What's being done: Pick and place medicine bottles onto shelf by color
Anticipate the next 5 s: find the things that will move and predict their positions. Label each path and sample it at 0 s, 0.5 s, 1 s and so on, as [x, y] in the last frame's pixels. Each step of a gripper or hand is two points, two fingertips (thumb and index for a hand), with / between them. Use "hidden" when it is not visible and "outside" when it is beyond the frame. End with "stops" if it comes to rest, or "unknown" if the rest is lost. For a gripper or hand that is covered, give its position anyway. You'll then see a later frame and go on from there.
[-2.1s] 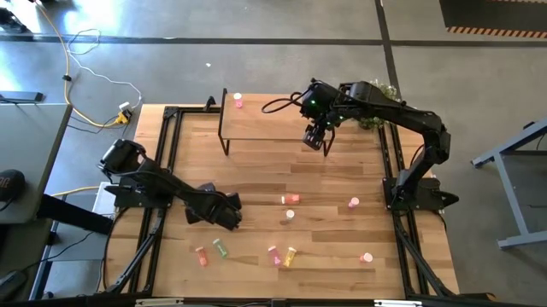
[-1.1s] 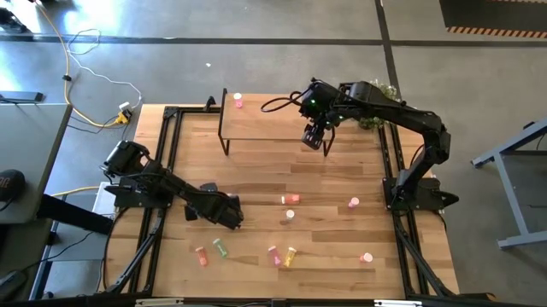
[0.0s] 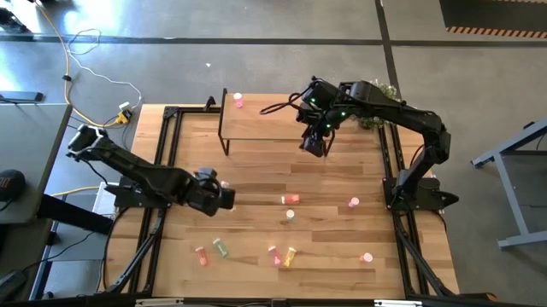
teal bottle with white cap: [224, 189] [229, 167] [240, 150] [249, 141] [260, 140] [262, 136] [262, 136] [262, 136] [268, 112] [270, 82] [266, 75]
robot's left gripper: [222, 195]/[226, 196] [230, 172]/[233, 175] [242, 154]/[244, 158] [251, 142]/[253, 147] [263, 142]/[265, 147] [265, 138]/[267, 144] [265, 137]/[267, 142] [264, 135]/[268, 144] [255, 123]/[262, 137] [243, 106]/[253, 118] [227, 95]/[238, 106]
robot's right gripper: [300, 148]/[303, 139] [289, 144]/[292, 136] [269, 138]/[271, 128] [262, 142]/[262, 126] [261, 141]/[261, 125] [262, 140]/[262, 131] [262, 139]/[262, 132] [262, 138]/[262, 131] [268, 120]/[269, 114] [272, 68]/[275, 62] [262, 80]/[264, 75]

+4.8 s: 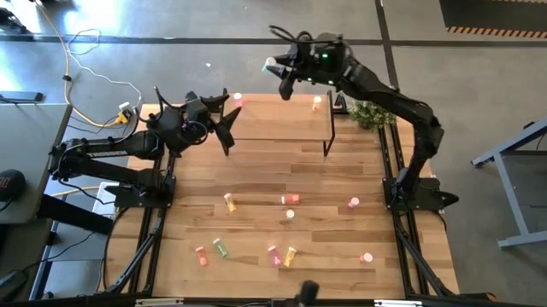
teal bottle with white cap: [268, 66] [262, 89] [261, 101] [262, 103] stops
robot's right gripper: [266, 68]/[269, 62] [259, 92]/[261, 87] [258, 101]/[260, 97] [260, 104]/[262, 100] [259, 103]/[261, 98] [260, 105]/[263, 100] [261, 105]/[264, 99] stops

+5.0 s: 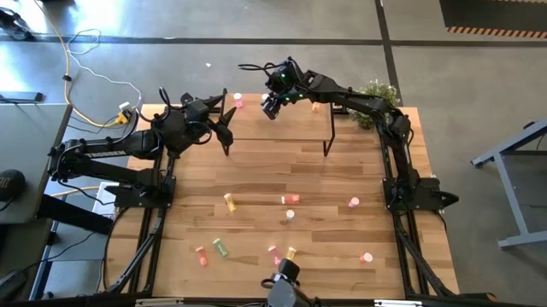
robot's left gripper: [224, 97]/[236, 107] [224, 97]/[236, 107] [225, 116]/[235, 127] [227, 137]/[234, 148] stops
robot's right gripper: [261, 105]/[267, 98] [263, 97]/[269, 89] [268, 105]/[273, 97] [279, 150]/[282, 140] [297, 176]/[299, 165] [324, 195]/[328, 184] [357, 218]/[362, 207] [372, 245]/[373, 230] [371, 263]/[373, 246] [370, 268]/[372, 252] [377, 246]/[381, 231]

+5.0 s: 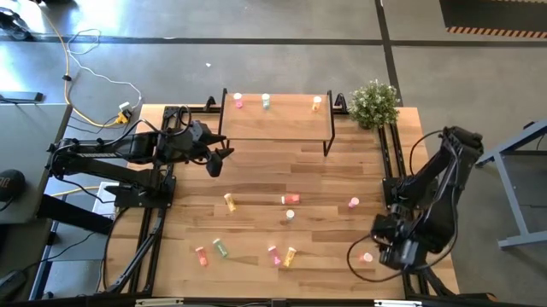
red bottle with white cap: [366, 258] [366, 258] [366, 258] [366, 258] [366, 258] [355, 259] [325, 227] [305, 180] [305, 130] [307, 91] [301, 92]
robot's left gripper: [227, 138]/[234, 150] [227, 139]/[235, 149] [227, 139]/[235, 149] [227, 140]/[235, 151] [228, 140]/[235, 151] [228, 140]/[235, 151] [228, 140]/[235, 153] [228, 140]/[235, 153] [227, 138]/[234, 150] [221, 123]/[230, 133] [217, 119]/[227, 128]
robot's right gripper: [377, 246]/[381, 231] [371, 255]/[374, 241] [367, 263]/[369, 249] [365, 264]/[368, 250] [366, 261]/[367, 254] [360, 263]/[361, 257] [324, 234]/[327, 229] [301, 182]/[304, 177] [304, 131]/[307, 127] [307, 92]/[310, 87] [300, 94]/[302, 90]

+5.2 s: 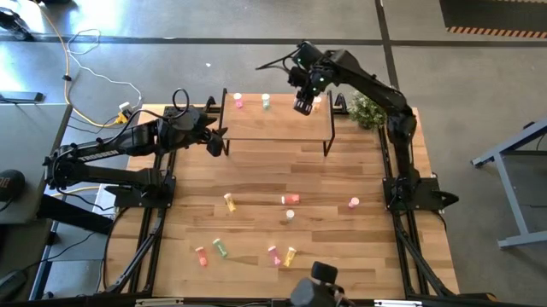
human hand: [334, 298]/[337, 292] [327, 297]/[330, 290] [325, 295]/[328, 288] [325, 295]/[327, 287] [324, 294]/[327, 287] [323, 293]/[327, 285] stops

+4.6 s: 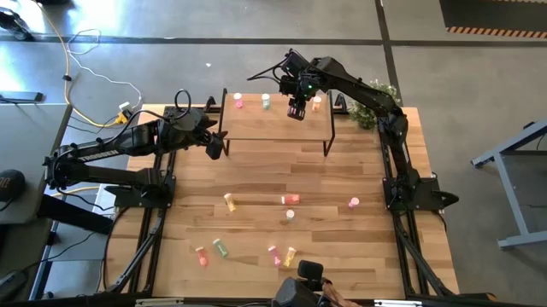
robot's right gripper: [291, 106]/[293, 99] [292, 105]/[295, 96] [292, 103]/[295, 93] [299, 106]/[303, 97] [302, 124]/[306, 116] [320, 148]/[327, 140] [339, 164]/[348, 159] [346, 184]/[356, 180] [353, 203]/[363, 199] [353, 215]/[364, 212] [351, 217]/[360, 213]

